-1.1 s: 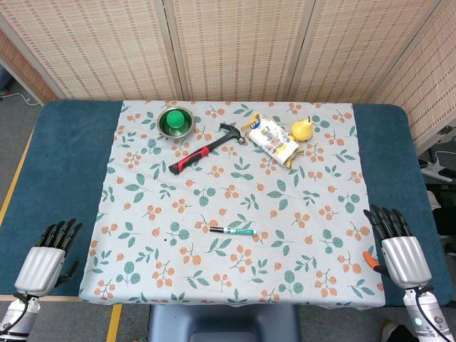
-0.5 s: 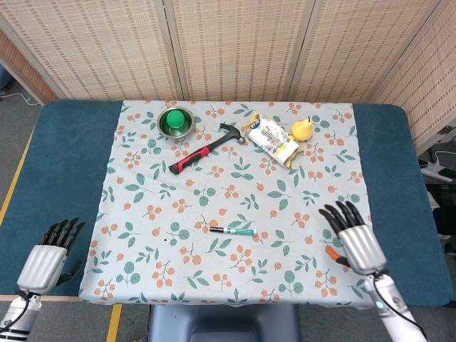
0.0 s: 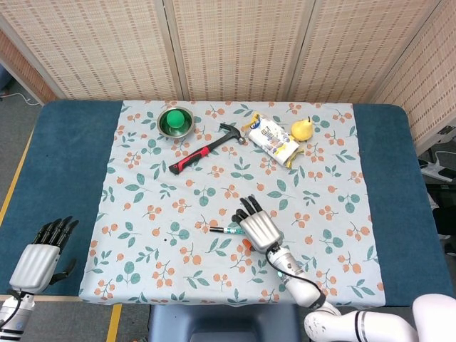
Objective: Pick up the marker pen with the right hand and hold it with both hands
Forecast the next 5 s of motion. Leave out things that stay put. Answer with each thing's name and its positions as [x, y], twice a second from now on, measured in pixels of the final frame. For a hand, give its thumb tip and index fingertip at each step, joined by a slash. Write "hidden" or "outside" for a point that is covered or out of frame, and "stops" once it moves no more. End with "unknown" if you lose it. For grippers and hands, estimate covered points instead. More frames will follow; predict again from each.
green and white marker pen: [233, 231] [233, 231] [233, 234] [231, 236] [227, 230] [216, 221] [207, 219] stops
black marker cap: [217, 229] [217, 230] [217, 234] [216, 241] [211, 232] [199, 223] [190, 220] stops
left robot hand: [75, 259]/[78, 221] [73, 259]/[76, 221] [73, 259]/[76, 221] [75, 258]/[78, 221] [85, 248]/[90, 225] [126, 234]/[131, 220] [164, 226]/[170, 206] [182, 221]/[187, 204] [184, 220]/[188, 206] stops
right robot hand: [244, 241]/[233, 217] [241, 235]/[232, 215] [239, 236]/[232, 219] [237, 238]/[229, 221] [235, 233]/[226, 216] [224, 225]/[216, 208] [216, 223]/[208, 205] stops

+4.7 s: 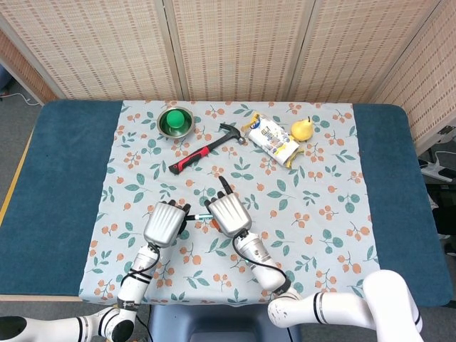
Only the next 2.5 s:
green and white marker pen: [206, 217] [205, 217] [207, 217] [220, 217] [230, 216] [229, 209]
black marker cap: [188, 218] [187, 218] [189, 217] [180, 216] [174, 214] [176, 214]
left robot hand: [185, 222]/[189, 207] [185, 222]/[190, 207] [187, 221]/[190, 207] [178, 218]/[181, 205] [171, 218]/[175, 201] [173, 224]/[182, 194]
right robot hand: [213, 222]/[207, 203] [212, 222]/[205, 204] [214, 221]/[207, 202] [224, 222]/[218, 204] [233, 223]/[225, 204] [234, 225]/[220, 198]

